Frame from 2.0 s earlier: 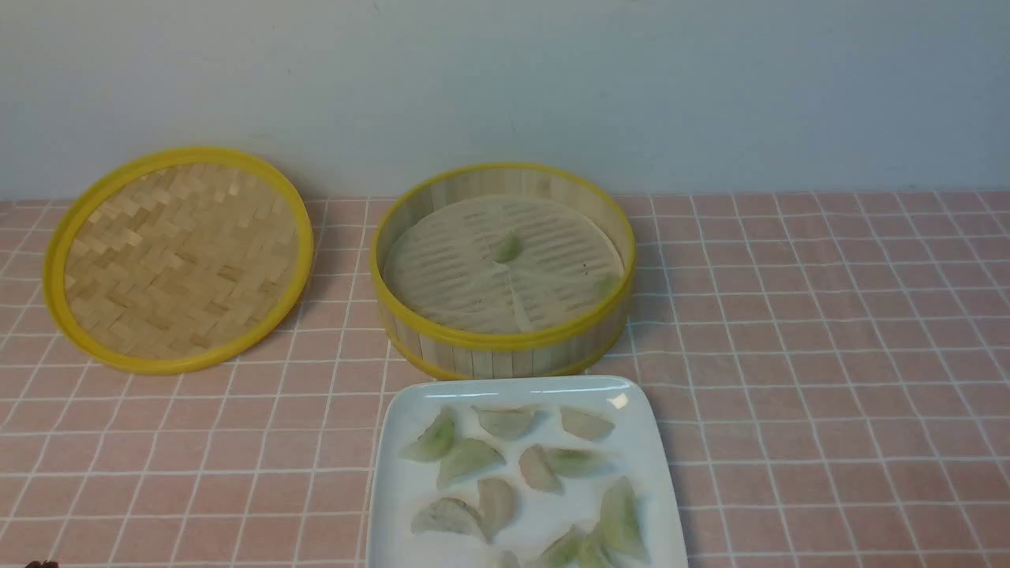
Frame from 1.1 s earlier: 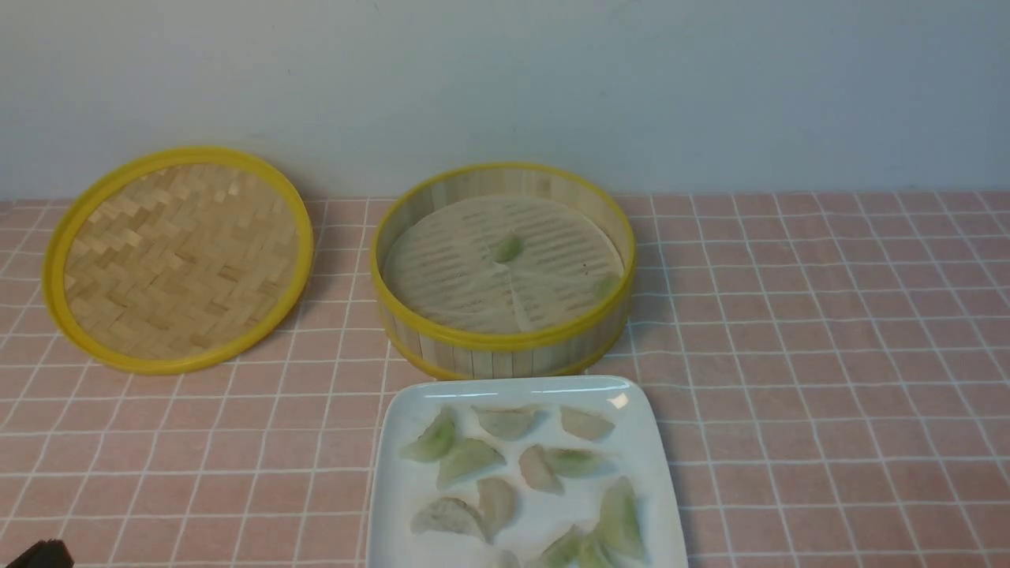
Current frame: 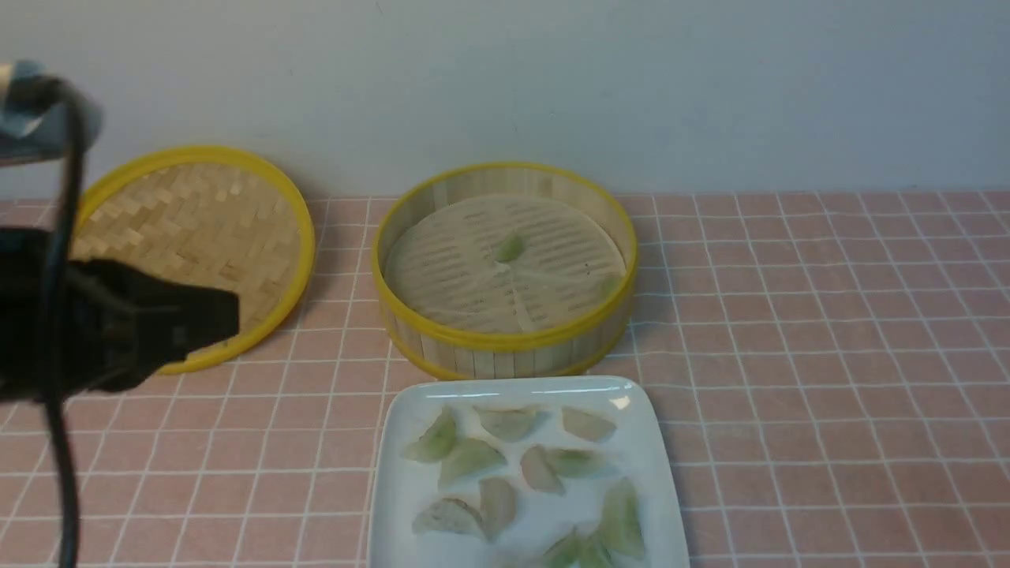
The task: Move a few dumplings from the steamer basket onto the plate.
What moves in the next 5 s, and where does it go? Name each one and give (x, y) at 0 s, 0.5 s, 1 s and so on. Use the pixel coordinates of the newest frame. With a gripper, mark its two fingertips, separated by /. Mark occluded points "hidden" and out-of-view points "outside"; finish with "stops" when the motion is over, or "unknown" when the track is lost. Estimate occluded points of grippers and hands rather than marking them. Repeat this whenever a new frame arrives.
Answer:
robot's left gripper: (232, 313)/(232, 313) (386, 235)/(386, 235) (491, 194)/(492, 195) (496, 229)/(522, 244) (507, 236)/(518, 242) (481, 104)/(494, 111) (392, 230)/(409, 236) (433, 539)/(449, 549) (435, 552)/outside (418, 411)/(419, 411) (139, 392)/(139, 392)
robot's right gripper: outside outside outside outside outside outside (1004, 430)/(1005, 429) (986, 427)/(987, 427) (983, 411)/(983, 411) (790, 233)/(791, 233) (615, 218)/(621, 214)

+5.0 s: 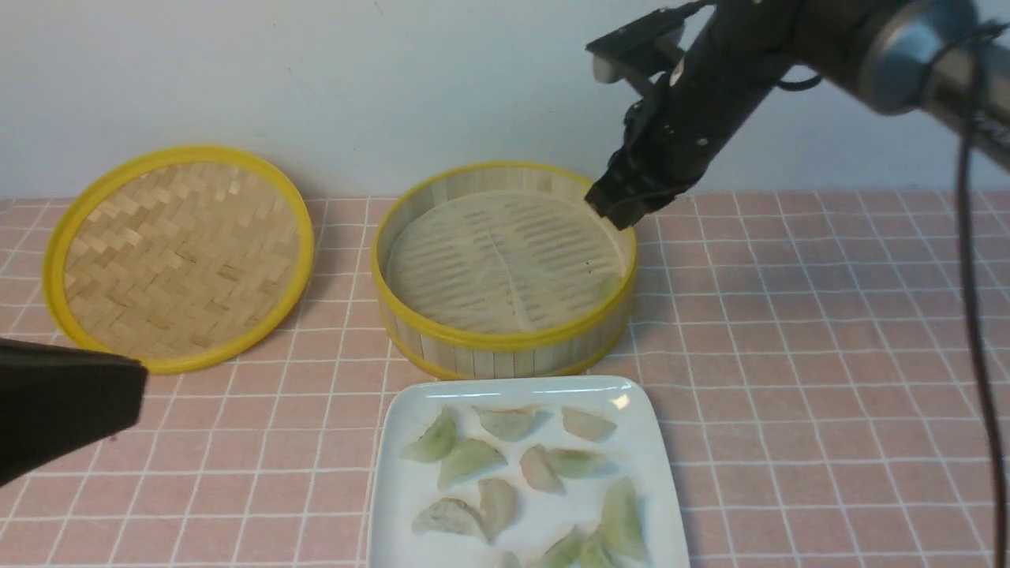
pale green dumpling: (606, 289) (606, 289) (615, 293) (617, 293) (617, 293) (617, 293) (617, 293) (617, 293) (617, 293) (619, 297) (590, 314)
bamboo steamer basket: (505, 270) (505, 270) (521, 270) stops
robot's left gripper: (139, 392)/(139, 392) (44, 457)/(44, 457) (29, 446)/(29, 446) (25, 444)/(25, 444) (8, 442)/(8, 442) outside stops
robot's right gripper: (615, 218)/(621, 214) (586, 284)/(610, 260) (577, 300)/(604, 278) (544, 229)/(571, 213) (584, 285)/(613, 270) (591, 288)/(621, 272) (583, 301)/(616, 284) (602, 265)/(602, 265) (597, 251)/(611, 242) (583, 298)/(631, 272) (516, 323)/(560, 310)

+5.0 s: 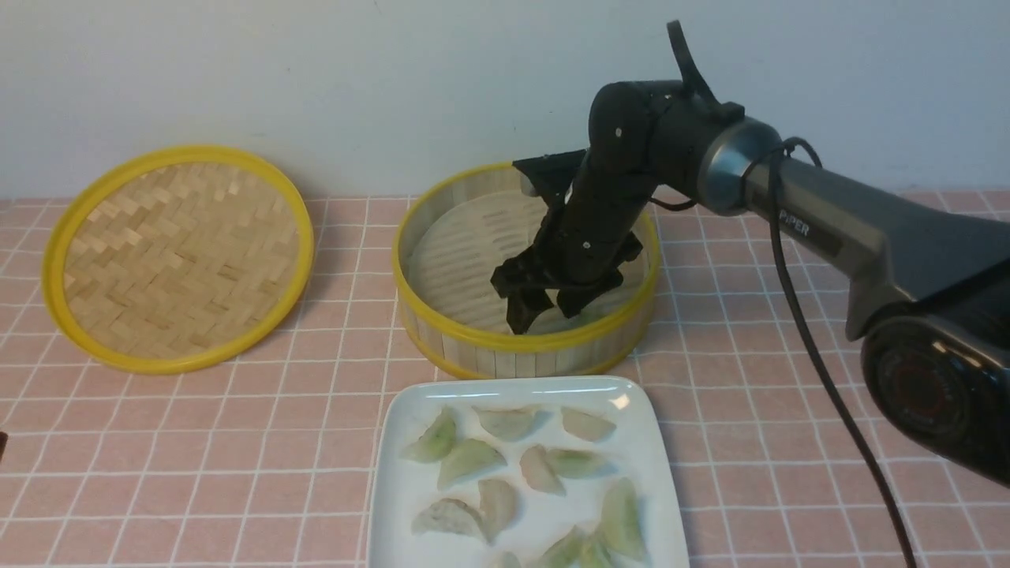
pale green dumpling: (590, 314) (589, 317) (589, 317) (589, 317) (589, 317) (589, 317) (589, 317) (596, 298) (617, 204) (600, 436) (564, 488)
robot's right gripper: (516, 323)/(560, 310) (565, 264)/(607, 240) (586, 305)/(627, 281) (579, 320)/(603, 308) (567, 231)/(567, 230) (578, 248)/(588, 243) (566, 319)/(609, 299) (576, 316)/(593, 309) (591, 192)/(612, 185) (584, 433)/(602, 424) (553, 467)/(608, 443)

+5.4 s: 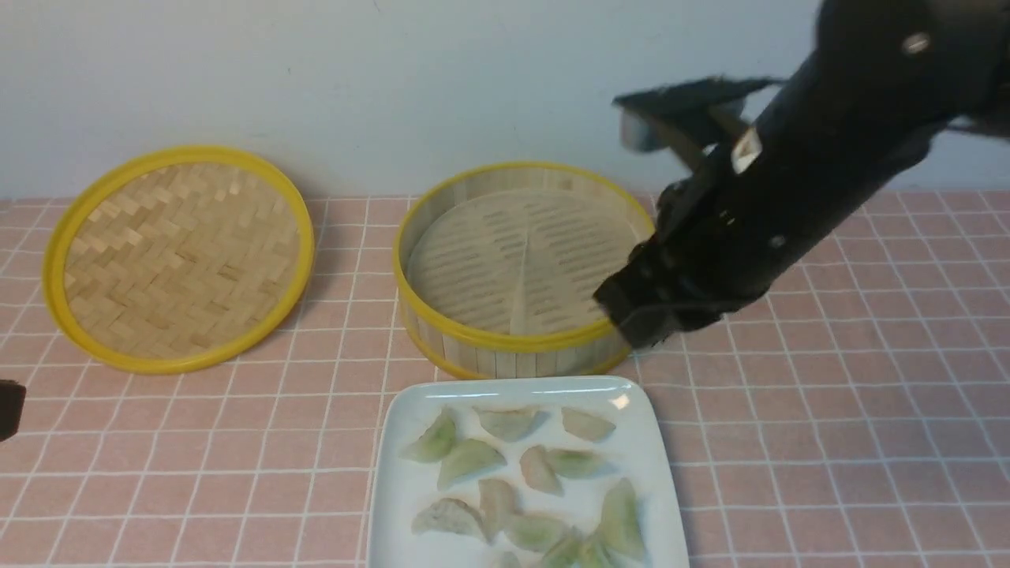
robot's left gripper: (3, 406)/(3, 406) (10, 393)/(10, 393) (21, 373)/(21, 373) outside outside outside outside (58, 559)/(58, 559) outside stops
robot's right gripper: (635, 332)/(645, 328) outside outside outside outside outside outside outside outside outside outside

